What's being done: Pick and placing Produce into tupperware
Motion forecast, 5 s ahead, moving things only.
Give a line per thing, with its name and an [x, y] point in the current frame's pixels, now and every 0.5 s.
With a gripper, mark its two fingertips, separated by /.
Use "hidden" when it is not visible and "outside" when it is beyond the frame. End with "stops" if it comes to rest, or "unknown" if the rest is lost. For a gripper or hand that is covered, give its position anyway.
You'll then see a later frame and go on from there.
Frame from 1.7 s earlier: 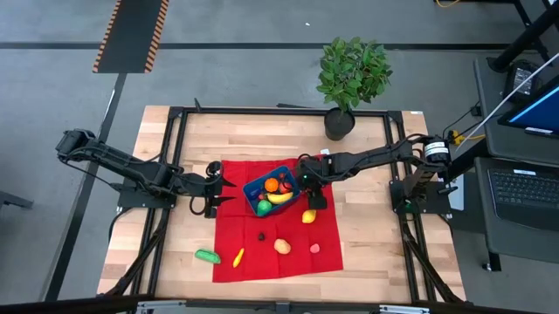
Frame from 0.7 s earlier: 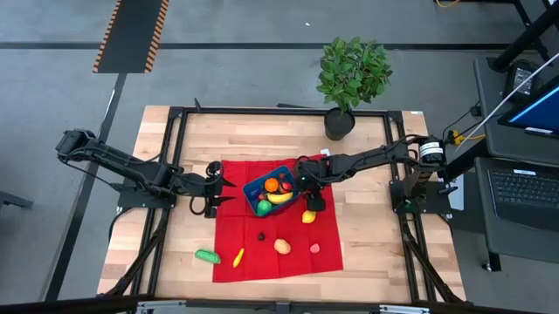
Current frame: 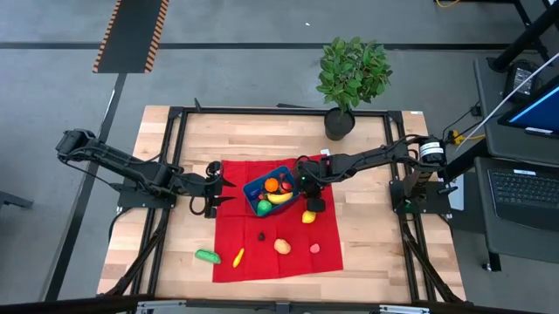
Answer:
robot's right gripper: [305, 195]/[305, 191] [306, 195]/[306, 191] [306, 191]/[306, 187] [309, 187]/[309, 183] [311, 184]/[311, 183] [310, 185]/[310, 183] [309, 192]/[308, 184] stops

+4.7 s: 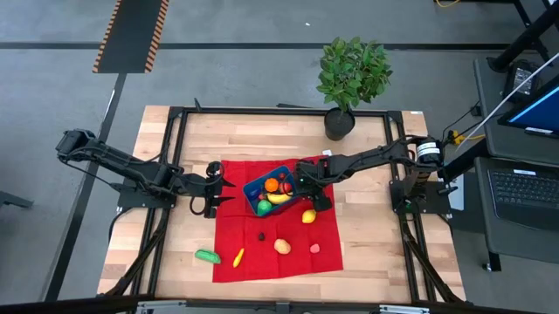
small red strawberry: hidden hidden hidden hidden [310, 174] [312, 181] [313, 187] [302, 182] [290, 178] [283, 178] [282, 180]
robot's right gripper: [309, 196]/[306, 188] [309, 194]/[307, 189] [307, 191]/[306, 186] [308, 188]/[307, 183] [310, 180]/[310, 175] [312, 186]/[311, 180] [314, 193]/[312, 188] [302, 184]/[301, 178] [287, 184]/[286, 179] [280, 182]/[279, 177] [283, 180]/[282, 175]

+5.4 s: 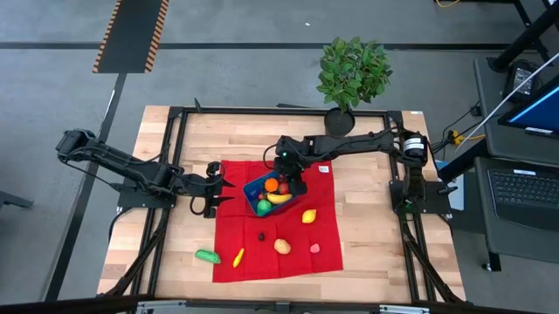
robot's left gripper: [235, 187]/[235, 197] [236, 187]/[235, 197] [230, 200]/[227, 210] [225, 201]/[221, 211] [223, 204]/[220, 214] [222, 224]/[217, 233] [220, 239]/[218, 249] [213, 254]/[212, 263] [214, 252]/[214, 262] [211, 248]/[210, 264] [211, 245]/[211, 260]
robot's right gripper: [283, 181]/[282, 174] [285, 178]/[284, 170] [293, 181]/[293, 173] [313, 184]/[312, 175] [320, 194]/[318, 186] [323, 205]/[319, 196] [323, 207]/[320, 198] [326, 214]/[322, 206] [325, 217]/[321, 208] stops

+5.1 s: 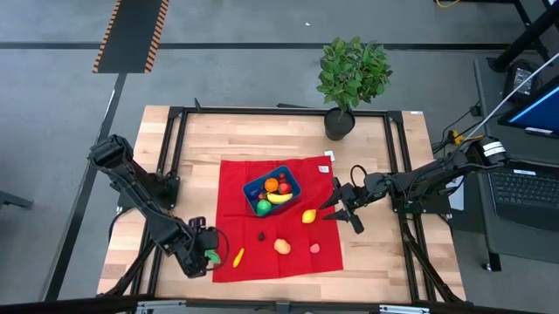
green toy cucumber: [210, 256] [209, 256] [209, 257] [209, 257] [210, 256] [212, 255] [214, 253] [216, 238] [220, 231] [224, 231] [237, 216]
robot's left gripper: [210, 243]/[211, 259] [210, 247]/[210, 262] [208, 248]/[208, 263] [208, 249]/[208, 263] [209, 251]/[209, 259] [208, 253]/[209, 259] [211, 253]/[211, 259] [216, 235]/[216, 242] [222, 226]/[222, 233] [228, 227]/[227, 234] [239, 209]/[240, 216]
robot's right gripper: [323, 219]/[319, 210] [321, 216]/[318, 207] [321, 216]/[318, 207] [321, 215]/[318, 207] [321, 215]/[318, 207] [321, 215]/[318, 207] [321, 215]/[318, 207] [321, 216]/[318, 207] [321, 216]/[318, 207] [322, 216]/[318, 206] [320, 196]/[318, 187]

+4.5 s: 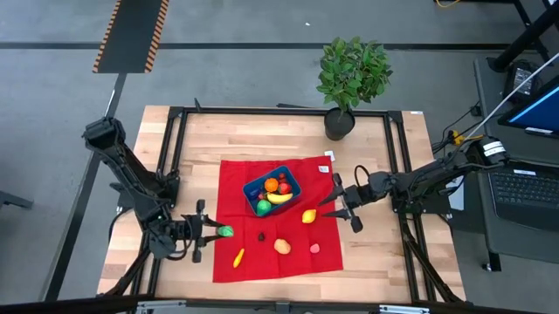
green toy cucumber: [224, 231] [237, 216] [249, 201] [259, 191] [264, 191] stops
robot's left gripper: [228, 227]/[227, 234] [239, 209]/[240, 216] [251, 195]/[252, 201] [256, 187]/[256, 193] [258, 188]/[258, 194] [261, 188]/[261, 194] [262, 186]/[261, 194] [262, 187]/[261, 194] [262, 185]/[261, 196] [270, 188]/[268, 199] [260, 195]/[258, 207]
robot's right gripper: [322, 216]/[318, 206] [320, 196]/[318, 187] [318, 186]/[319, 177] [319, 188]/[319, 179] [319, 188]/[320, 180] [319, 189]/[320, 181] [320, 190]/[321, 181] [320, 190]/[321, 182] [320, 191]/[321, 182] [319, 193]/[319, 184] [322, 205]/[319, 196]

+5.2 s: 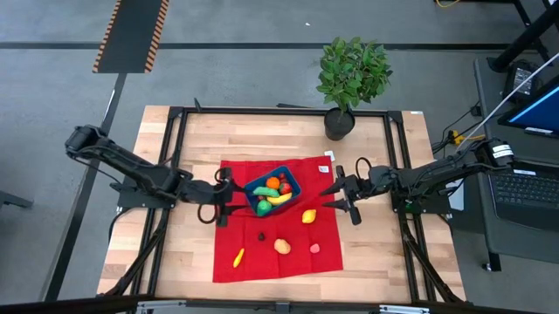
robot's right gripper: [322, 205]/[319, 196] [319, 194]/[319, 183] [313, 189]/[313, 173] [312, 208]/[310, 192] [314, 225]/[308, 209] [315, 225]/[309, 211] [312, 226]/[306, 212] [312, 226]/[306, 212] [313, 226]/[307, 212] [312, 224]/[307, 214] [309, 220]/[307, 208]

